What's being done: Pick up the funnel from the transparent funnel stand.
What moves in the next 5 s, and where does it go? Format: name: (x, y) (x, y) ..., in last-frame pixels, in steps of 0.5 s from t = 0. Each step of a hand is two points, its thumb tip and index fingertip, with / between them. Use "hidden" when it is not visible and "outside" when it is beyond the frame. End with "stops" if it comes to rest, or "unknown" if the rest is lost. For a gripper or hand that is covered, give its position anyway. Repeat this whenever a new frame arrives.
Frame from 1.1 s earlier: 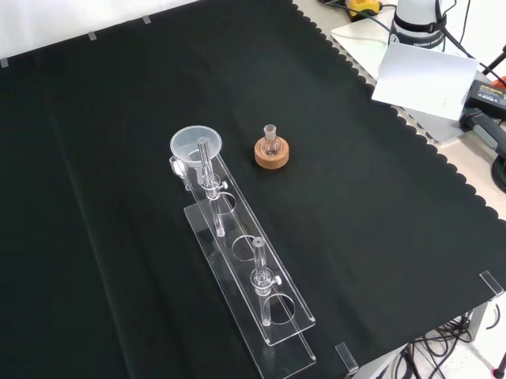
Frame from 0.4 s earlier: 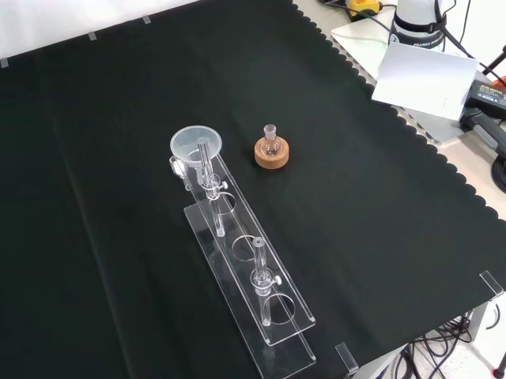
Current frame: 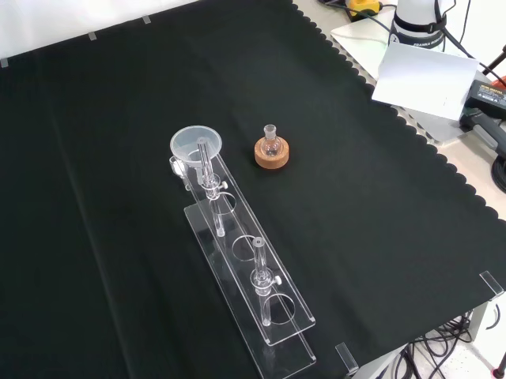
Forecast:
white five-fingered robot hand: outside outside outside (199, 54)/(132, 43) (216, 90)/(143, 83) (232, 111)/(153, 109) (242, 125)/(158, 129) (247, 132)/(162, 140) (246, 139)/(162, 150) (240, 143)/(159, 157) (235, 146)/(157, 162)

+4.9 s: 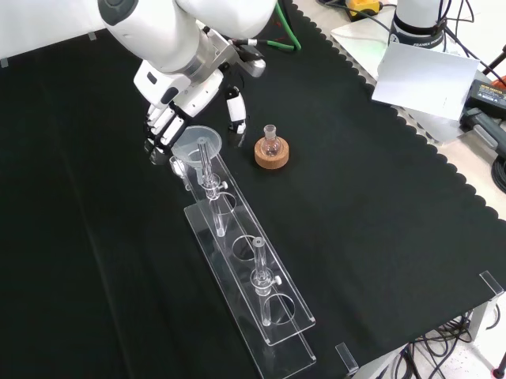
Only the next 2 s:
translucent plastic funnel: (196, 149) (196, 149) (196, 148) (198, 137) (199, 122)
white five-fingered robot hand: (236, 145)/(157, 162) (233, 148)/(158, 165) (228, 151)/(161, 163) (228, 143)/(164, 146) (231, 130)/(163, 126)

